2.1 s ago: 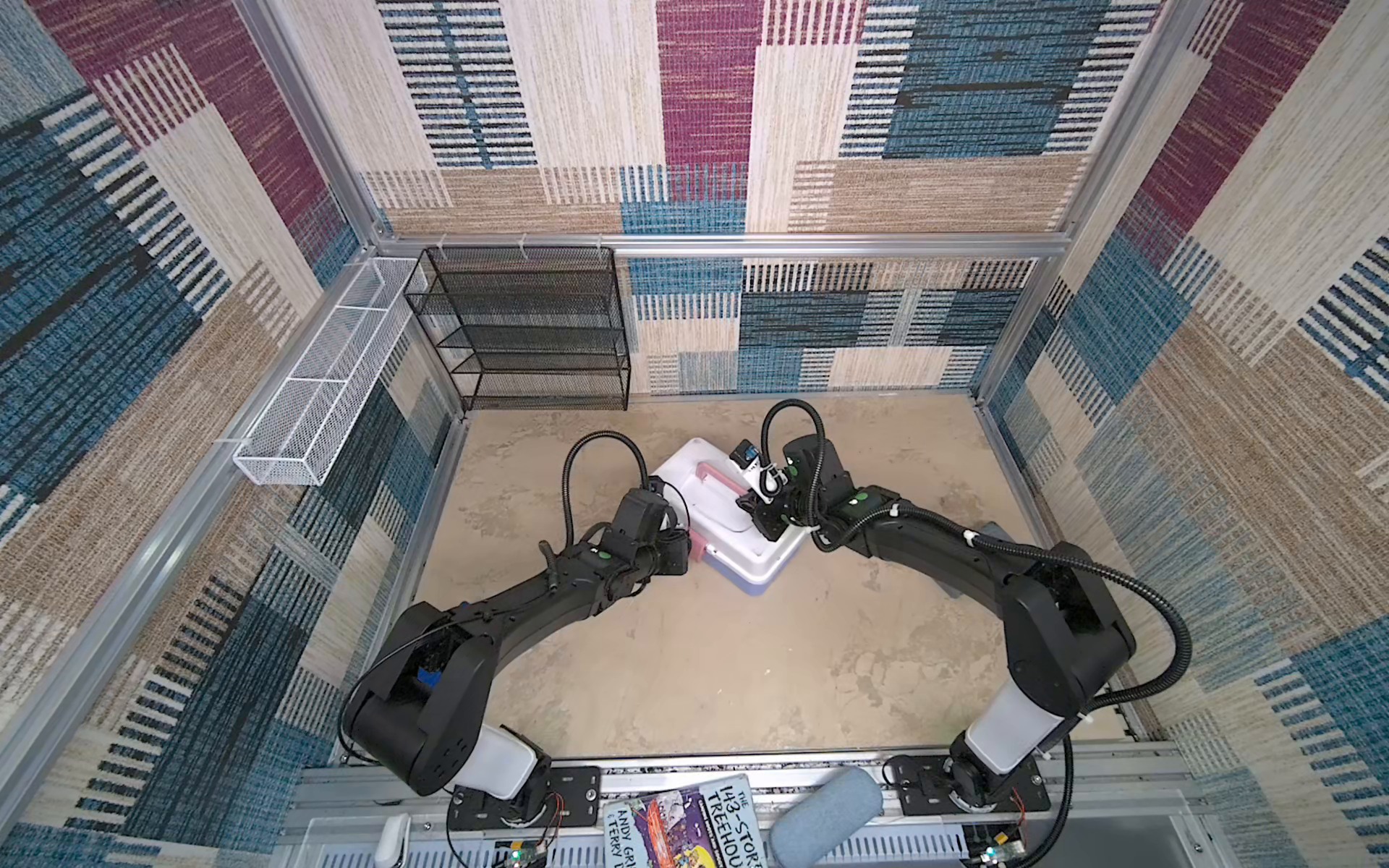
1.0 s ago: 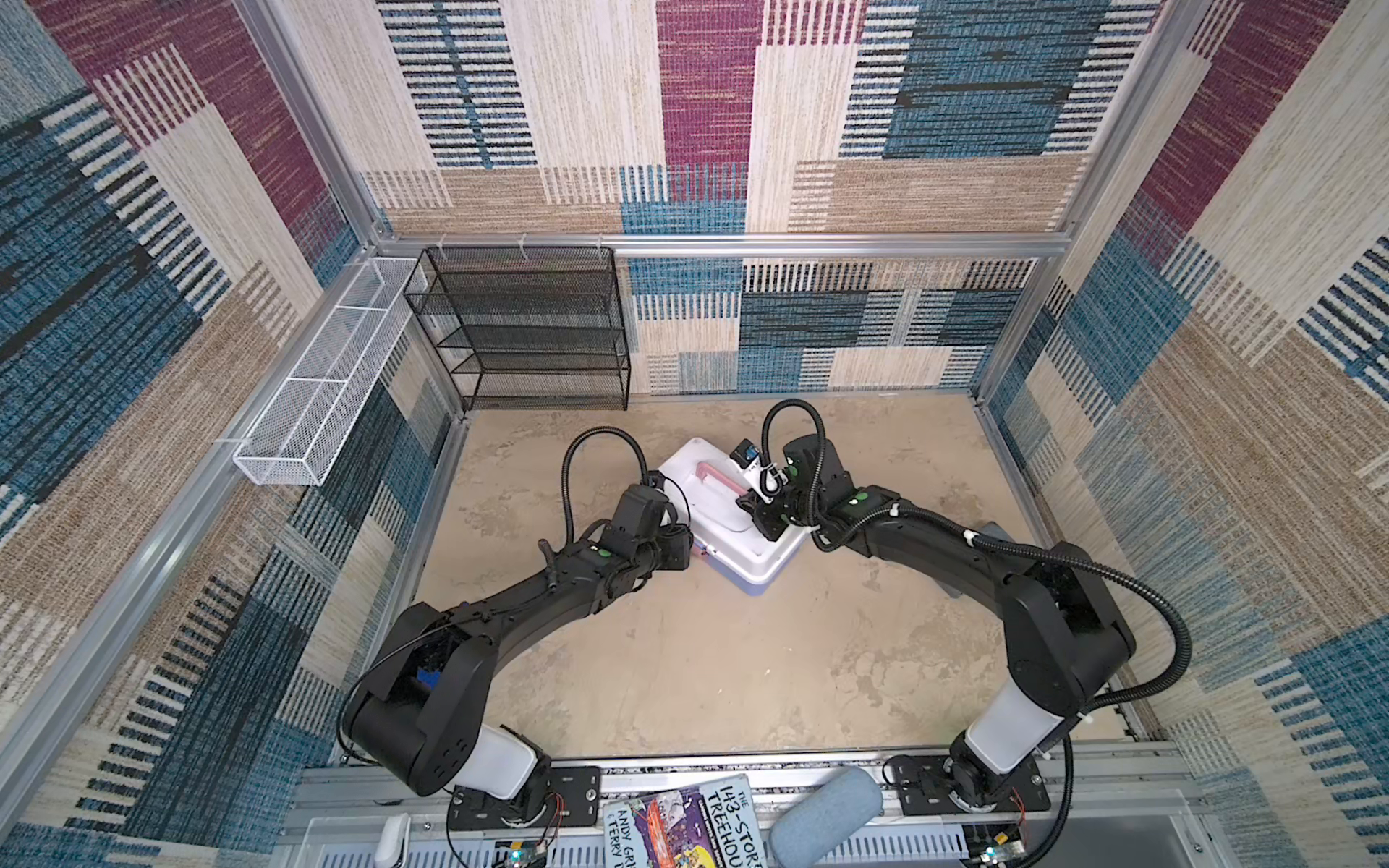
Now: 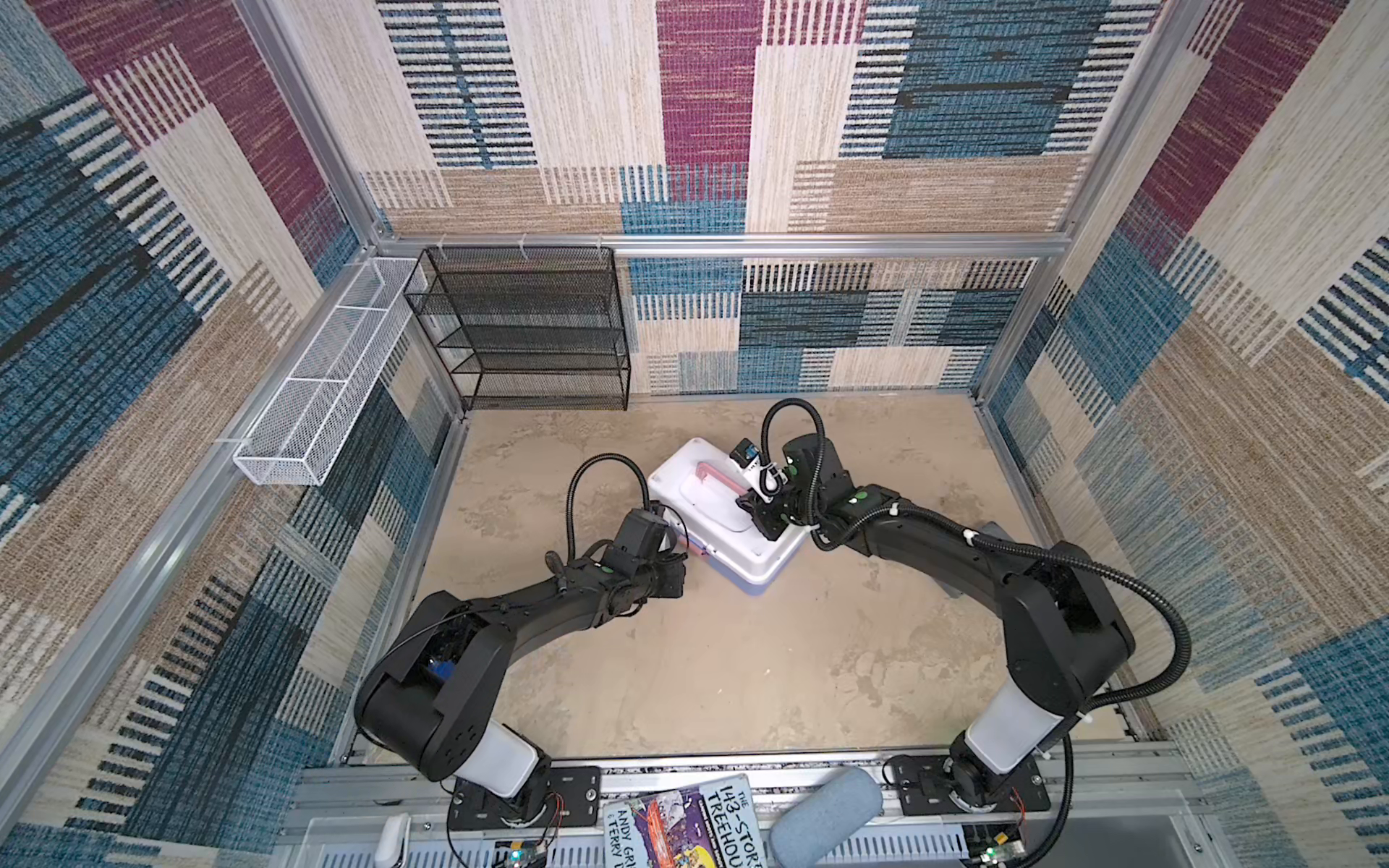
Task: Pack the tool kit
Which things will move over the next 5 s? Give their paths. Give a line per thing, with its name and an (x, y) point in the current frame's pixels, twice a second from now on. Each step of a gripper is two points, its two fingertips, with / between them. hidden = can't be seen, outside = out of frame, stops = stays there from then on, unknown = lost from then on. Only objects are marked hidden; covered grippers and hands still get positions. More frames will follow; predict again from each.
robot's left gripper: (666, 571)/(685, 572) (673, 557)/(692, 558) (672, 550)/(690, 550) (671, 548)/(690, 548) (664, 557)/(692, 560) (661, 570)/(698, 586) (669, 566)/(709, 590) (672, 564)/(710, 585) stops

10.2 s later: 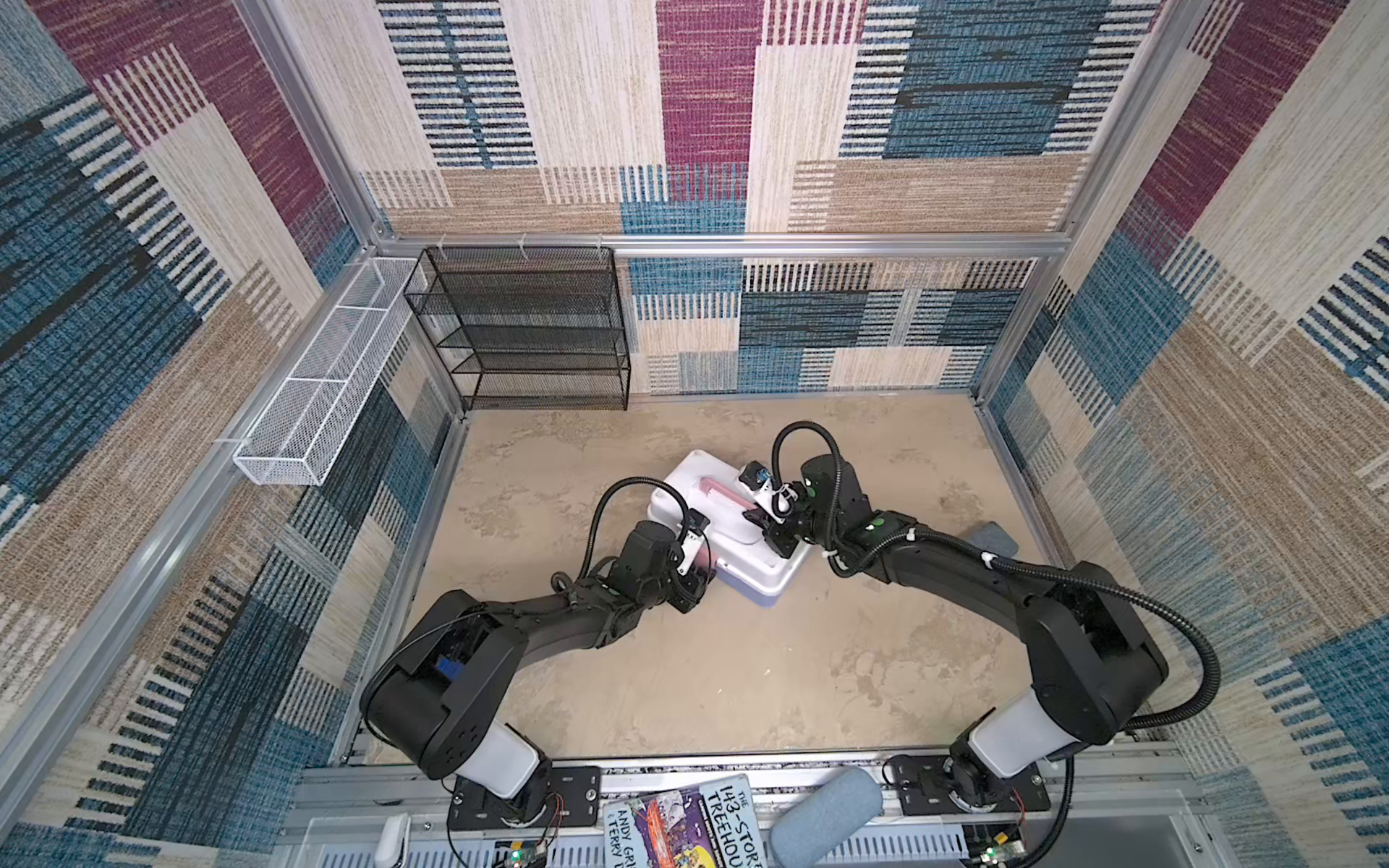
robot's left gripper: (691, 557)/(713, 572) (693, 555)/(714, 571) (696, 552)/(716, 568) (690, 548)/(716, 567) (682, 547)/(710, 566) (670, 548)/(697, 563) (671, 547)/(697, 561) (658, 543)/(690, 556) (615, 548)/(661, 556) stops
robot's right gripper: (745, 519)/(747, 515) (745, 519)/(747, 514) (746, 518)/(748, 513) (745, 517)/(748, 513) (743, 515)/(746, 511) (742, 515)/(745, 511) (742, 515)/(746, 511) (738, 521)/(749, 509) (733, 524)/(749, 507) (717, 536)/(729, 522) (709, 542)/(722, 526)

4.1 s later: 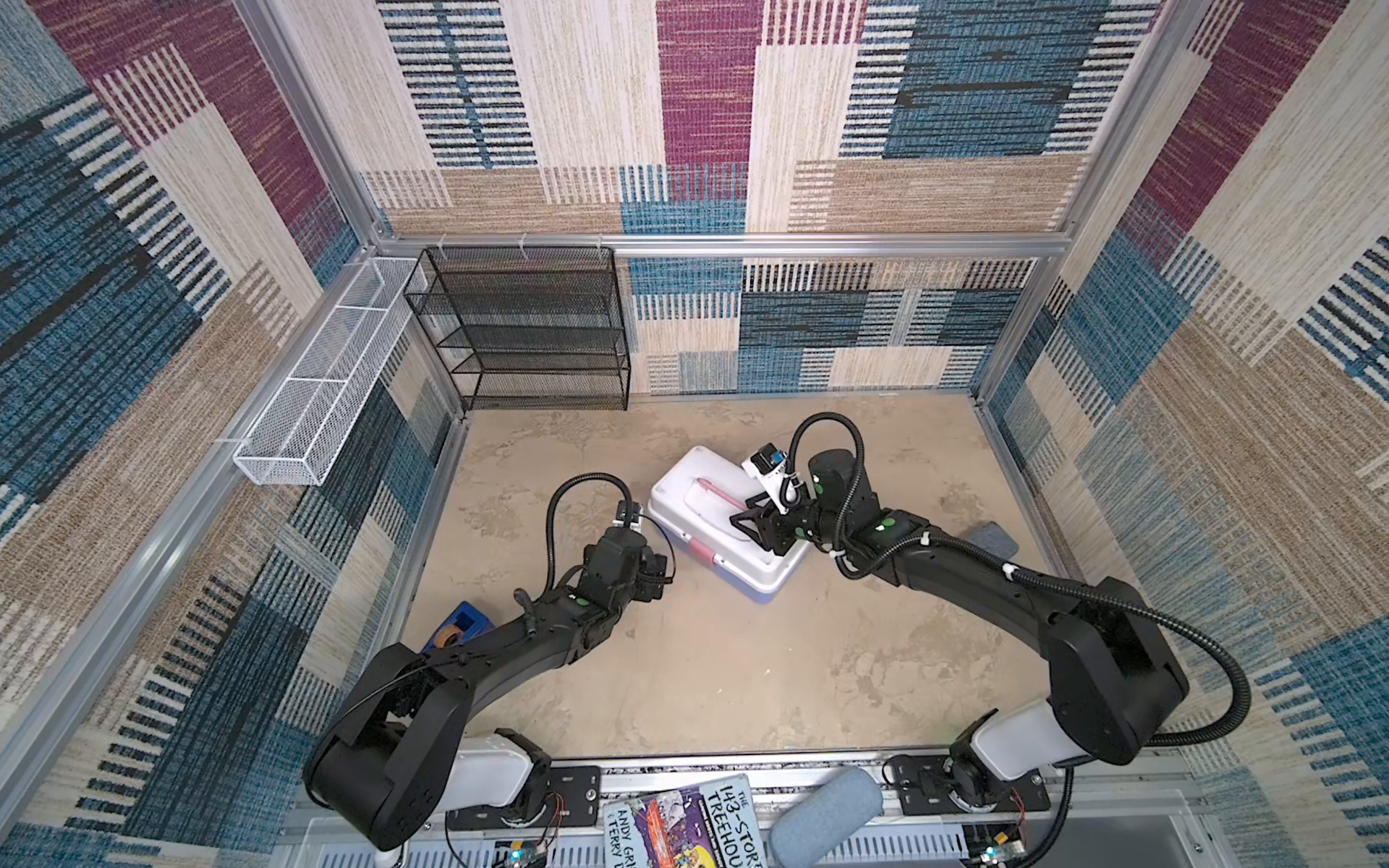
robot's left gripper: (612, 551)/(658, 559) (611, 551)/(657, 558) (609, 549)/(656, 556) (597, 539)/(646, 543) (598, 527)/(645, 529) (588, 530)/(637, 531) (565, 536)/(617, 533) (556, 543)/(608, 539) (542, 538)/(595, 532) (500, 538)/(555, 526) (508, 531)/(564, 525)
robot's right gripper: (731, 521)/(746, 505) (713, 543)/(724, 530) (708, 536)/(721, 518) (722, 529)/(741, 499) (803, 491)/(844, 466) (869, 485)/(919, 476) (889, 468)/(940, 464) (885, 502)/(937, 499) (896, 509)/(953, 511) stops

